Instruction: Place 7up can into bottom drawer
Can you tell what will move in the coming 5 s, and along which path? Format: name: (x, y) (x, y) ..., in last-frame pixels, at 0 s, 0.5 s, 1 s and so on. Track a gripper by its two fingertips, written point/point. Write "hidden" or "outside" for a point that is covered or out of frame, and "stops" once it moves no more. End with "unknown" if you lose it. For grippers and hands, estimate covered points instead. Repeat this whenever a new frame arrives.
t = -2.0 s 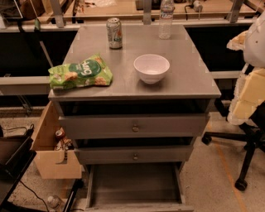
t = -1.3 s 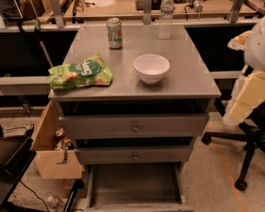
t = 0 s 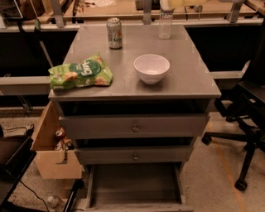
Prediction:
robot gripper with yellow fingers: (163, 6)/(165, 2) (154, 6)/(155, 2) (144, 6)/(146, 2) (134, 9)/(137, 5) (124, 17)/(126, 13) (117, 22)/(119, 17) (109, 25)/(112, 19) (107, 29)/(110, 22) (106, 33)/(108, 25) (106, 31)/(109, 24) (106, 29)/(110, 23)

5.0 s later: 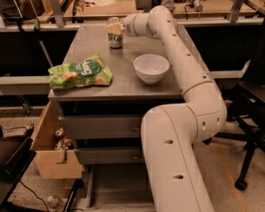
silver and green 7up can: (115, 33) (114, 32) (114, 32) (124, 19) (144, 2) hidden (129, 2) (127, 45) (124, 87) (127, 130) (141, 171)
robot gripper with yellow fingers: (106, 29)/(110, 23) (106, 29)/(109, 23) (104, 29)/(108, 23) (107, 22)/(111, 16) outside outside outside outside outside (114, 137)/(130, 109) (131, 179)/(143, 152)

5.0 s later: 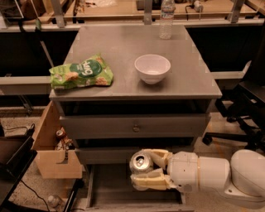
silver and green 7up can: (141, 171) (145, 178) (142, 177) (139, 176) (137, 177) (137, 178) (136, 180) (130, 180) (120, 181) (119, 183) (118, 187)
robot gripper with yellow fingers: (131, 179)/(143, 152) (137, 186)/(144, 160) (135, 185)/(141, 161) (133, 184)/(138, 161) (132, 184)/(137, 164) (131, 185)/(137, 166) (130, 187)/(136, 168) (125, 187)/(130, 169) (116, 188)/(120, 171) (114, 190)/(118, 173) (114, 193)/(118, 177)

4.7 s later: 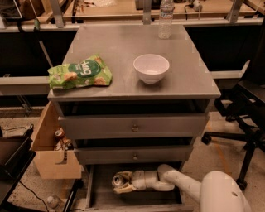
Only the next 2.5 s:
silver and green 7up can: (118, 184) (118, 189) (118, 190) stops
robot gripper with yellow fingers: (114, 190)/(117, 174) (114, 195)/(119, 179) (113, 196)/(119, 181) stops

